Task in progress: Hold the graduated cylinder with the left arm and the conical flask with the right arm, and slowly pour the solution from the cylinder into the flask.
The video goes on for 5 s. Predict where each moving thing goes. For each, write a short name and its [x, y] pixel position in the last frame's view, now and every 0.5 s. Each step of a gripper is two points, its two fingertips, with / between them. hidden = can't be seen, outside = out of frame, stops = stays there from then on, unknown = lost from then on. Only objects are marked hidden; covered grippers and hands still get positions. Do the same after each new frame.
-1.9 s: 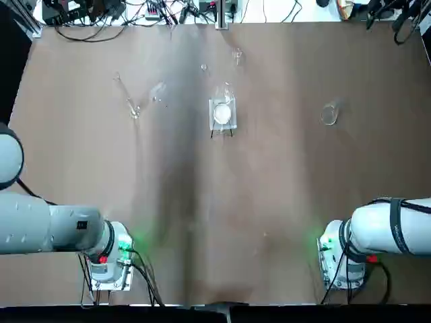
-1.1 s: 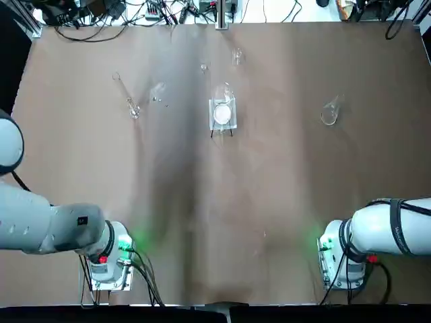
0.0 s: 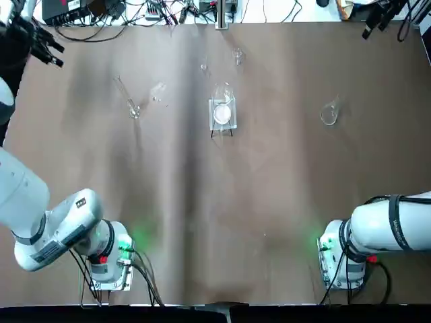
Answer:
glass graduated cylinder: [127, 96] [127, 96] [127, 96] [127, 96] [127, 96] [127, 96] [126, 96] [126, 95] [125, 95] [125, 93] [124, 82]
left gripper: [62, 65]/[63, 50] [87, 81]/[90, 64] [109, 100]/[113, 79] [114, 99]/[120, 77] [119, 99]/[126, 78] [124, 102]/[130, 82] [125, 100]/[130, 84] [127, 98]/[130, 86] [127, 97]/[129, 88] [126, 95]/[129, 87] [126, 83]/[128, 74]
right gripper: [364, 38]/[380, 30] [378, 44]/[378, 57] [366, 61]/[376, 77] [357, 72]/[367, 91] [350, 80]/[357, 100] [343, 87]/[350, 106] [340, 90]/[345, 108] [337, 92]/[341, 110] [335, 94]/[339, 109] [334, 95]/[337, 106] [334, 87]/[338, 98]

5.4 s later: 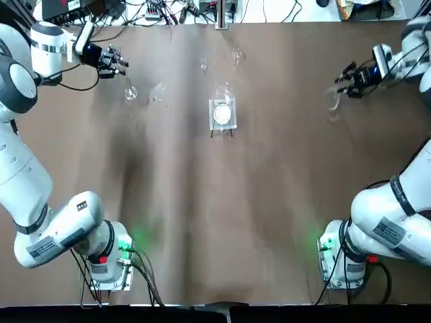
glass graduated cylinder: [123, 73] [129, 59] [137, 51] [147, 52] [158, 58] [167, 65] [175, 71] [182, 73] [186, 75] [188, 77] [188, 79]
glass conical flask: [333, 97] [332, 76] [328, 61] [317, 56] [305, 55] [293, 58] [288, 59] [279, 63] [273, 68] [272, 68] [277, 64]
left gripper: [125, 73]/[128, 65] [133, 60]/[136, 52] [141, 52]/[144, 44] [153, 55]/[155, 46] [164, 62]/[166, 54] [174, 70]/[176, 62] [182, 76]/[185, 67] [191, 79]/[192, 70] [195, 81]/[196, 72] [196, 84]/[197, 74] [196, 87]/[196, 76]
right gripper: [335, 81]/[338, 92] [329, 58]/[333, 68] [320, 41]/[324, 50] [303, 35]/[307, 44] [286, 37]/[288, 47] [272, 44]/[273, 54] [265, 49]/[266, 58] [256, 56]/[257, 65] [251, 63]/[251, 73] [250, 64]/[250, 73] [254, 59]/[254, 68]

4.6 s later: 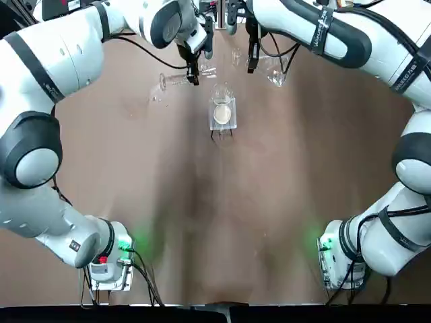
glass graduated cylinder: [188, 78] [188, 79] [190, 78] [189, 81] [189, 84] [189, 85] [188, 80] [186, 77] [186, 78] [186, 76] [187, 66]
glass conical flask: [272, 68] [278, 63] [285, 57] [285, 57] [284, 57] [284, 57] [284, 57] [284, 57] [284, 57] [283, 57] [277, 62]
left gripper: [196, 85]/[197, 75] [196, 87]/[196, 76] [197, 86]/[197, 76] [197, 90]/[197, 79] [196, 93]/[197, 83] [196, 94]/[197, 84] [194, 91]/[197, 80] [193, 88]/[196, 78] [193, 89]/[196, 79] [194, 87]/[196, 77] [195, 74]/[196, 64]
right gripper: [250, 63]/[250, 73] [256, 57]/[255, 67] [262, 50]/[261, 59] [262, 50]/[261, 59] [261, 50]/[261, 60] [261, 50]/[261, 60] [261, 50]/[261, 60] [261, 50]/[261, 60] [261, 51]/[261, 60] [260, 52]/[260, 62] [255, 57]/[255, 66]

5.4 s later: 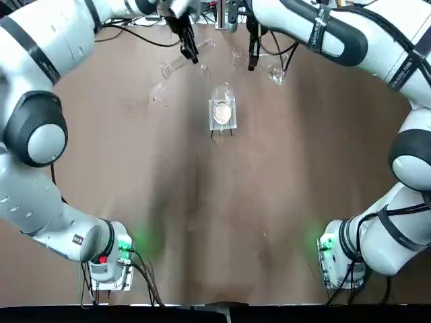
glass graduated cylinder: [187, 59] [160, 42] [135, 37] [120, 50] [114, 67] [113, 79] [115, 84] [117, 90] stops
glass conical flask: [273, 66] [266, 69] [258, 72] [253, 76] [249, 81] [246, 84] [245, 85] [245, 86] [247, 82] [250, 77] [257, 66]
left gripper: [195, 63]/[197, 53] [167, 40]/[169, 32] [138, 37]/[140, 28] [120, 52]/[123, 42] [114, 68]/[117, 58] [114, 80]/[116, 71] [116, 85]/[118, 76] [118, 90]/[120, 82] [108, 92]/[111, 78] [96, 94]/[100, 75] [79, 76]/[86, 54]
right gripper: [251, 61]/[251, 70] [245, 66]/[245, 75] [238, 71]/[239, 80] [232, 78]/[234, 87] [229, 85]/[231, 93] [227, 89]/[230, 97] [226, 91]/[229, 99] [226, 92]/[229, 100] [228, 86]/[231, 95] [230, 80]/[232, 89] [236, 66]/[238, 75]

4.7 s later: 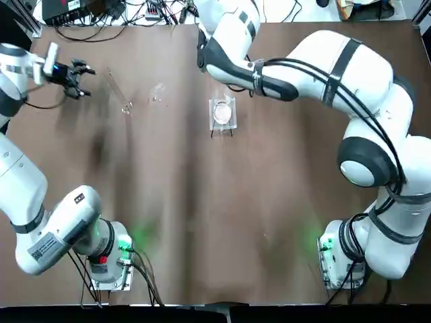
glass conical flask: [251, 75] [261, 58] [288, 47] [322, 40] [341, 55] [340, 82] [334, 104] [331, 110] stops
left gripper: [90, 94]/[95, 73] [70, 60]/[77, 37] [77, 44]/[78, 24] [96, 36]/[87, 21] [106, 37]/[86, 27] [107, 38]/[82, 32] [105, 41]/[79, 37] [105, 40]/[79, 37] [98, 33]/[72, 32] [100, 32]/[74, 28] [102, 30]/[75, 24]
right gripper: [231, 77]/[233, 86] [241, 56]/[242, 65] [269, 40]/[270, 49] [306, 27]/[309, 36] [330, 41]/[334, 50] [334, 65]/[338, 74] [333, 85]/[337, 94] [332, 94]/[335, 103] [334, 97]/[337, 106] [343, 82]/[349, 93] [353, 67]/[361, 81]

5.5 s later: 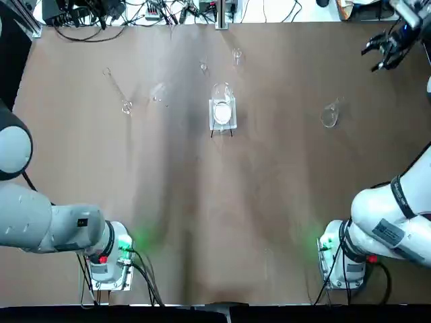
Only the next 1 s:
left gripper: [104, 29]/[77, 21] [101, 28]/[74, 25] [99, 21]/[72, 20]
right gripper: [362, 53]/[372, 70] [355, 27]/[359, 38] [344, 18]/[344, 29]

